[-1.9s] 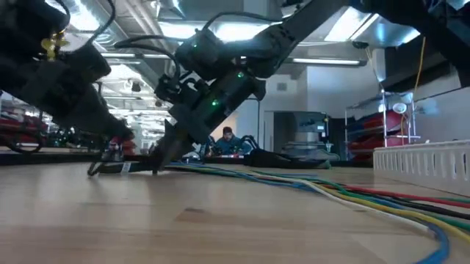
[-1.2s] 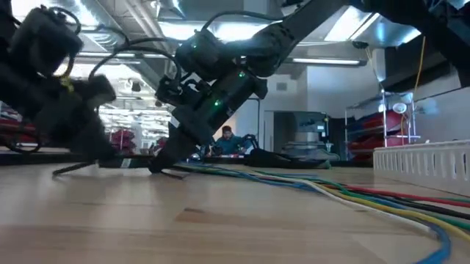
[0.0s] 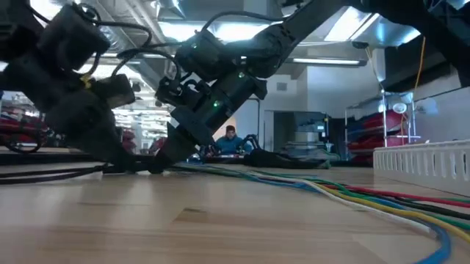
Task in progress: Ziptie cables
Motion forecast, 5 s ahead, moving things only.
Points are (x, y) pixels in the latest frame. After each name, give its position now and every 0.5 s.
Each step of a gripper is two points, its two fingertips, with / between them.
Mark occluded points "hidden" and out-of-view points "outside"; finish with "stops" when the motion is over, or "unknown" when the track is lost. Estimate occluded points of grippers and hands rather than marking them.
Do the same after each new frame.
multicolored cable bundle: (313, 186) (313, 186) (308, 186) (303, 185) stops
black zip tie: (48, 175) (48, 177) (48, 177) (48, 177) (47, 178) (43, 180) (42, 180) (41, 179) (70, 128) (90, 120) (91, 118)
black zip tie with long tail: (176, 171) (185, 175) (226, 175) (226, 172) (226, 173) (229, 175) (229, 175) (229, 175) (229, 175) (229, 175) (234, 175)
left gripper: (138, 169)/(132, 170) (144, 171)/(140, 172) (144, 171)/(140, 172) (144, 171)/(140, 172) (128, 162)/(122, 162) (68, 141)/(75, 137) (61, 169)/(71, 167) (69, 179)/(77, 176) (101, 121)/(106, 118) (120, 104)/(123, 101) (123, 102)/(126, 99)
right gripper: (149, 170)/(154, 173) (153, 170)/(158, 173) (205, 168)/(209, 169) (220, 151)/(225, 151) (199, 132)/(203, 133) (147, 148)/(152, 151) (145, 165)/(151, 168) (150, 169)/(154, 173) (151, 121)/(154, 125) (142, 156)/(148, 159) (141, 172)/(146, 175)

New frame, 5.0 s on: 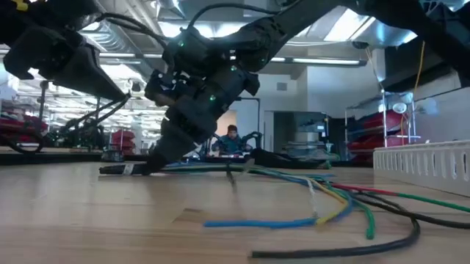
black zip tie: (91, 118) (114, 110) (126, 113) (116, 138) (110, 151) (112, 150) (113, 150) (113, 150) (115, 151) (125, 150) (139, 143)
black zip tie with long tail: (234, 175) (224, 176) (224, 185) (229, 181) (231, 175) stops
left gripper: (123, 102)/(126, 99) (144, 104)/(146, 101) (157, 102)/(160, 99) (165, 100)/(168, 96) (128, 105)/(133, 101) (90, 120)/(96, 116) (70, 139)/(79, 136) (88, 145)/(96, 141) (111, 150)/(117, 146) (132, 153)/(136, 149) (142, 148)/(146, 144)
right gripper: (141, 172)/(146, 175) (138, 141)/(143, 145) (130, 120)/(135, 126) (133, 131)/(138, 139) (139, 142)/(144, 153) (139, 144)/(145, 155) (140, 144)/(146, 156) (139, 144)/(147, 156) (150, 138)/(158, 150) (169, 142)/(174, 152) (169, 166)/(173, 172)

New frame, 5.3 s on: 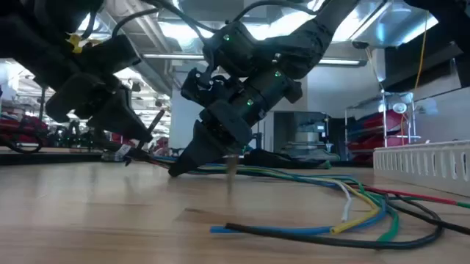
black zip tie: (145, 139) (154, 134) (165, 133) (169, 129) (166, 126) (165, 128) (165, 131) stops
black zip tie with long tail: (231, 171) (229, 185) (237, 187) (248, 189) (252, 187) (245, 182) (231, 180) (218, 177) (212, 176) stops
left gripper: (148, 142)/(151, 138) (161, 132)/(165, 127) (169, 122)/(173, 118) (174, 109)/(177, 104) (174, 101)/(177, 96) (168, 101)/(172, 94) (159, 102)/(164, 93) (150, 102)/(156, 91) (156, 107)/(164, 95) (168, 112)/(178, 101) (176, 111)/(183, 103)
right gripper: (168, 172)/(173, 176) (156, 159)/(161, 164) (175, 132)/(180, 143) (180, 107)/(183, 127) (165, 96)/(167, 110) (159, 103)/(163, 109) (158, 117)/(162, 123) (157, 132)/(161, 137) (154, 136)/(158, 141) stops

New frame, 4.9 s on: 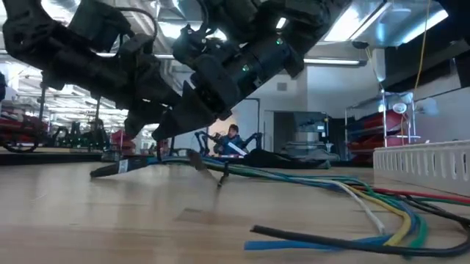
black zip tie: (166, 135) (167, 133) (167, 133) (166, 136) (156, 151) (148, 160) (140, 172) (138, 172) (136, 172) (149, 163) (162, 154)
left gripper: (175, 111)/(183, 103) (178, 110)/(184, 101) (181, 109)/(185, 102) (180, 110)/(183, 106) (183, 92)/(185, 89) (179, 88)/(182, 85) (160, 96)/(164, 93) (120, 135)/(127, 133) (81, 175)/(90, 172) (119, 158)/(124, 155) (156, 141)/(159, 137)
right gripper: (152, 135)/(156, 141) (154, 134)/(158, 140) (153, 135)/(157, 141) (152, 134)/(156, 140) (145, 141)/(150, 147) (150, 113)/(155, 119) (165, 91)/(169, 97) (163, 105)/(167, 111) (160, 120)/(164, 125) (165, 121)/(171, 132) (170, 123)/(178, 139)

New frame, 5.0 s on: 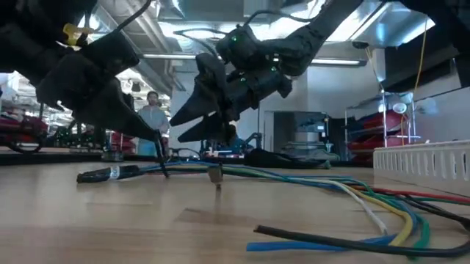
black zip tie: (162, 154) (167, 156) (175, 163) (169, 162) (170, 160) (176, 156) (185, 143) (183, 137) (183, 136) (182, 134) (178, 133)
black zip tie with long tail: (217, 177) (217, 177) (217, 177) (217, 177) (217, 177) (217, 176) (227, 175) (235, 177) (234, 180) (226, 183) (209, 183)
left gripper: (156, 141)/(159, 137) (161, 134)/(163, 131) (149, 138)/(152, 134) (111, 150)/(115, 147) (125, 158)/(130, 154) (146, 153)/(150, 150) (171, 116)/(175, 113) (178, 100)/(182, 97) (178, 100)/(182, 96) (175, 97)/(179, 91) (163, 93)/(169, 84)
right gripper: (170, 123)/(178, 139) (165, 138)/(175, 158) (161, 132)/(169, 152) (158, 130)/(166, 151) (157, 128)/(166, 150) (173, 120)/(181, 141) (198, 94)/(199, 113) (185, 78)/(185, 99) (175, 82)/(178, 96) (173, 93)/(175, 102) (169, 96)/(172, 104)

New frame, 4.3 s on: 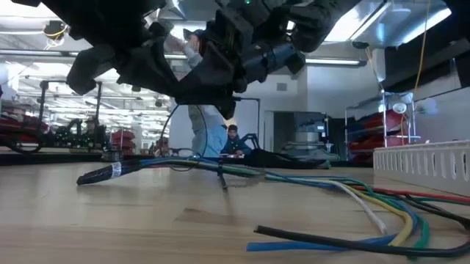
multicolored cable bundle: (305, 183) (306, 183) (306, 183) (307, 183) (308, 183) (310, 184) (311, 185) stops
black zip tie: (183, 134) (179, 133) (176, 133) (174, 131) (174, 130) (174, 134) (174, 139) (174, 142) (175, 150) (176, 157) (176, 163)
black zip tie with long tail: (233, 183) (216, 183) (199, 183) (175, 185) (161, 186) (158, 181) (136, 177) (139, 176) (145, 176) (152, 175) (156, 175)
left gripper: (180, 98)/(184, 94) (168, 94)/(173, 87) (156, 90)/(162, 80) (155, 91)/(163, 80) (168, 96)/(175, 89) (170, 99)/(174, 95) (167, 103)/(170, 99) (166, 100)/(170, 96) (164, 94)/(168, 90) (163, 88)/(166, 85) (153, 97)/(157, 93)
right gripper: (174, 92)/(176, 101) (170, 95)/(173, 103) (167, 98)/(171, 105) (164, 98)/(168, 104) (163, 97)/(168, 103) (170, 87)/(175, 95) (169, 78)/(176, 89) (158, 94)/(163, 104) (163, 108)/(167, 116) (167, 123)/(172, 129) (171, 128)/(175, 134)

